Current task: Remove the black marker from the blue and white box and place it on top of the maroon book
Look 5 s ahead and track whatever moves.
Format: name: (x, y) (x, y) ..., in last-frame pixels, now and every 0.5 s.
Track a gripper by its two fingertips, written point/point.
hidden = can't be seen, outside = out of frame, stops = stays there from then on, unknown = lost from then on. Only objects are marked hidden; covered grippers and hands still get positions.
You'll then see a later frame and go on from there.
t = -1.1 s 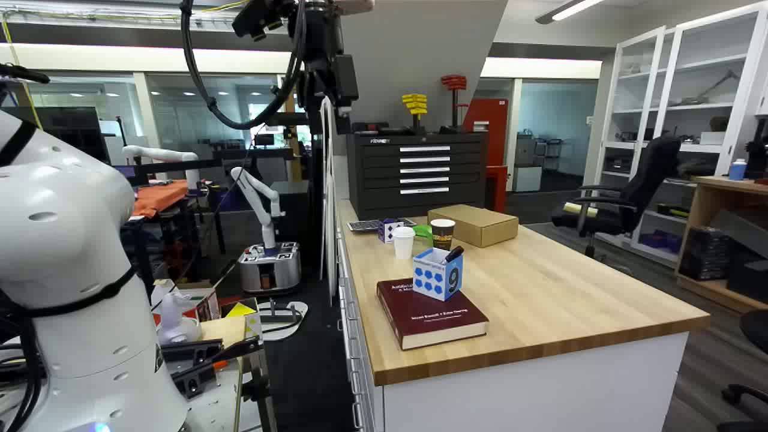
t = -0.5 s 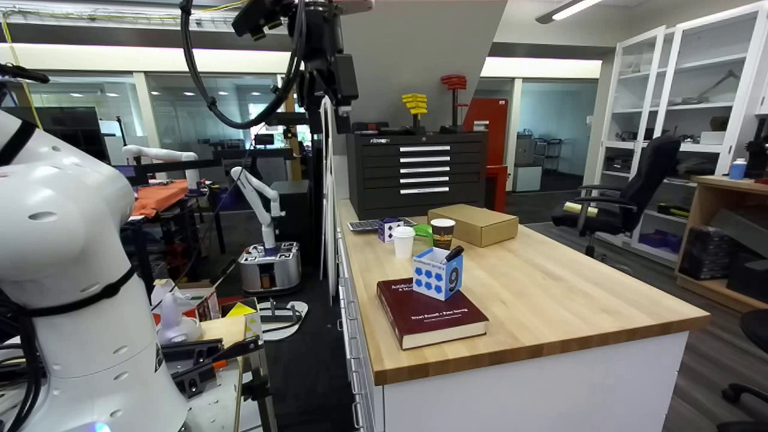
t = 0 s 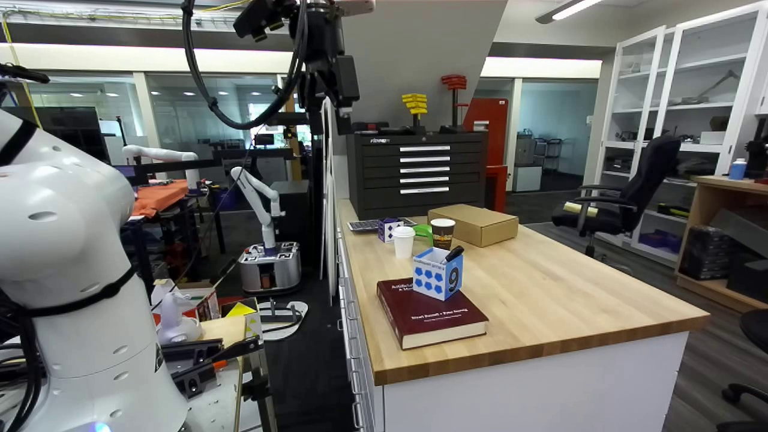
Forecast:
gripper: (346, 134)/(320, 135) (379, 144)/(348, 144) (414, 162)/(381, 162) (427, 188)/(393, 185) (427, 188)/(393, 185) (442, 209)/(409, 206) (453, 232)/(421, 226) (465, 237)/(433, 231) (476, 247)/(444, 240) (474, 254)/(443, 246) (464, 255)/(440, 248)

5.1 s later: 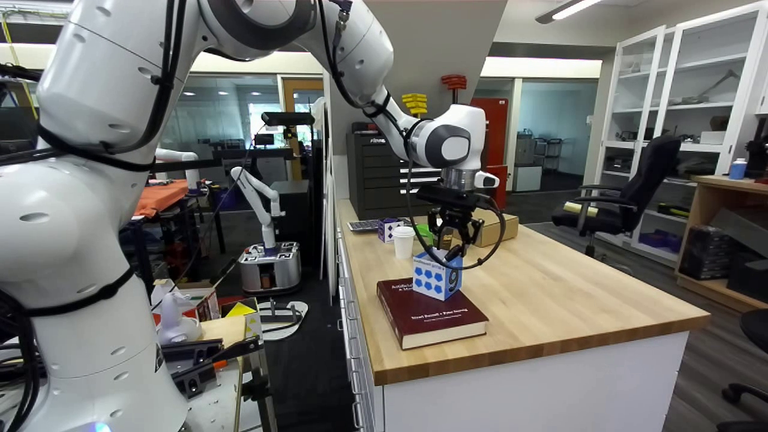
black marker: (443, 264) (446, 260) (446, 251) (441, 229) (438, 208) (416, 216) (401, 237) (399, 256) (403, 272) (407, 279) (413, 287)
gripper: (463, 256)/(441, 249) (461, 255)/(452, 252) (456, 240)/(448, 238) (453, 209)/(444, 208) (450, 184)/(441, 185) (425, 196)/(416, 196) (413, 218)/(405, 217) (409, 243)/(401, 241) (415, 257)/(407, 255) (418, 266)/(410, 265) (423, 267)/(407, 264)

